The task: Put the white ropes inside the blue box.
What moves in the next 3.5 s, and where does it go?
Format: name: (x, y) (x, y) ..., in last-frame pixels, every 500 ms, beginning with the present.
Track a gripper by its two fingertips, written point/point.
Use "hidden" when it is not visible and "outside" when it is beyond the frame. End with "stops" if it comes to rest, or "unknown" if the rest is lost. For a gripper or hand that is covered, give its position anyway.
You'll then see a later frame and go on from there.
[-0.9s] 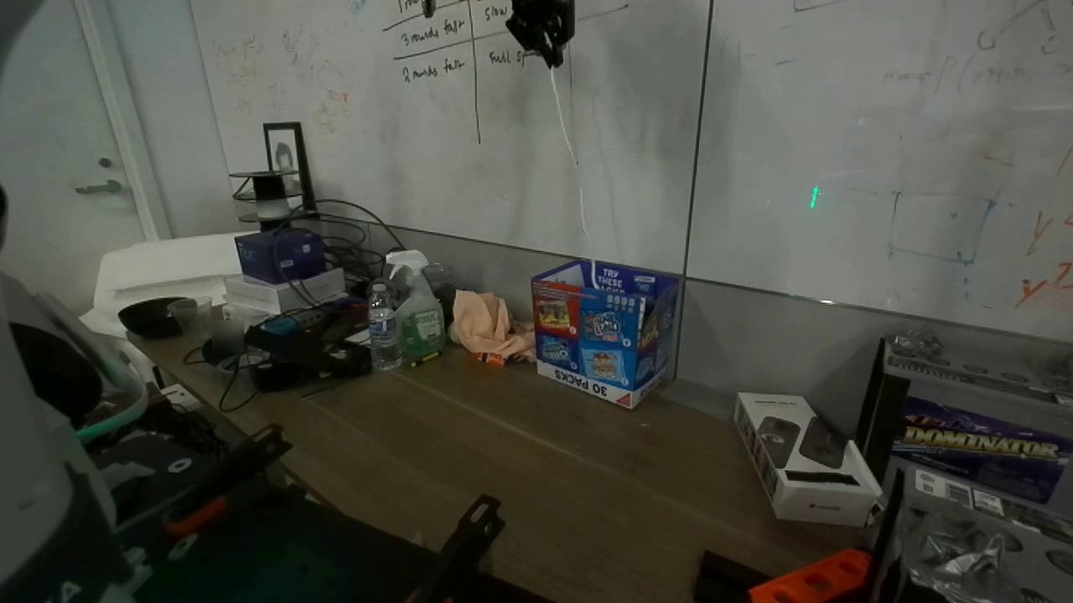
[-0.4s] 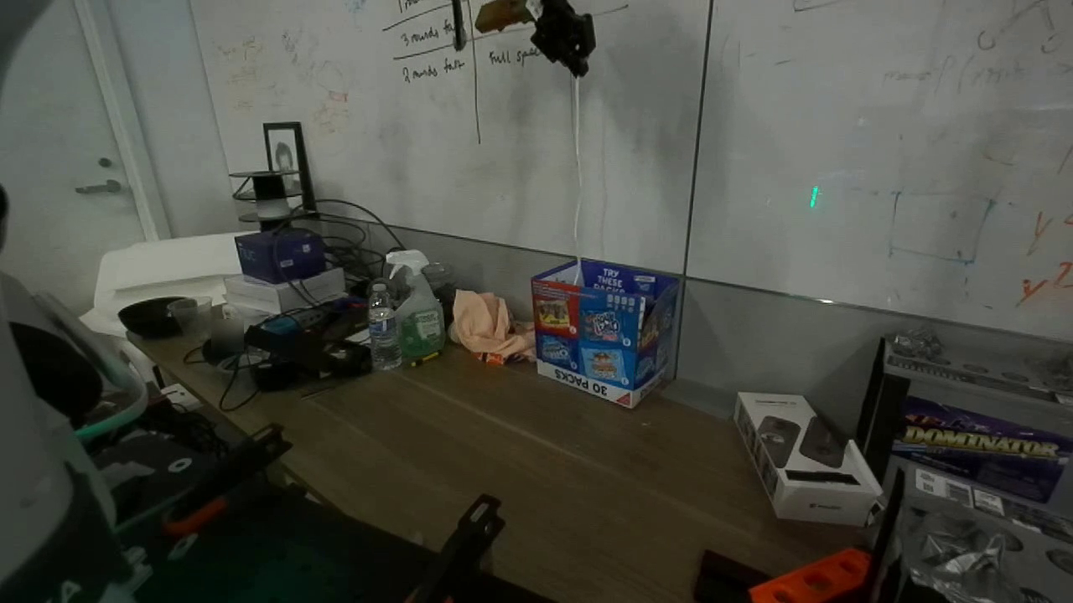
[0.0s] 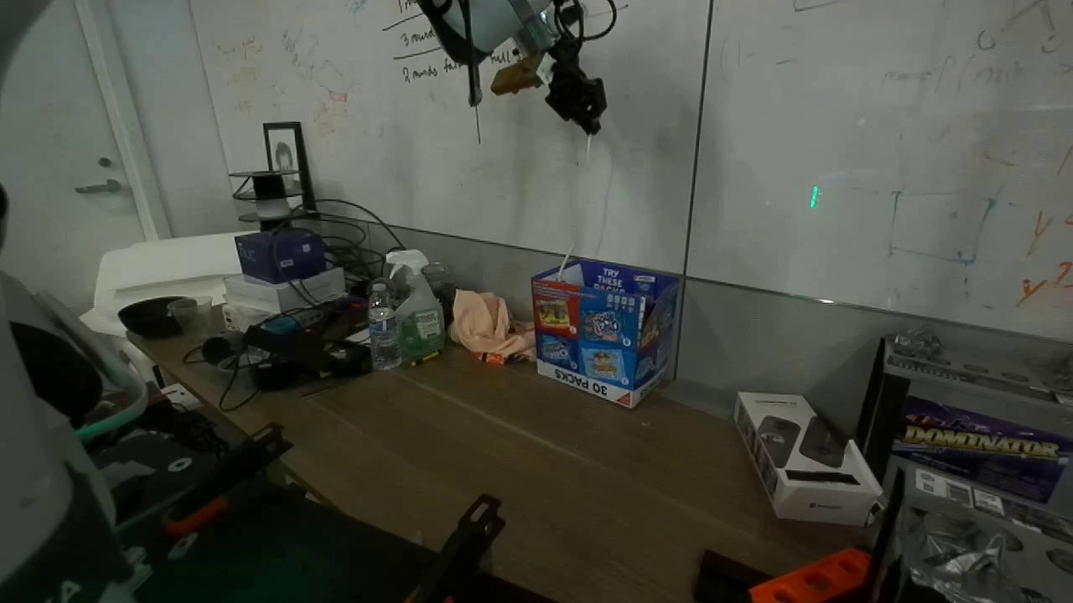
white rope: (578, 211) (599, 246) hidden hidden hidden hidden hidden hidden
gripper: (598, 133)/(592, 134) (611, 175)/(606, 176) (619, 194)/(604, 195) (628, 192)/(589, 198) (647, 119)/(592, 134) (632, 88)/(562, 96) (599, 110)/(516, 112) (590, 147)/(503, 146)

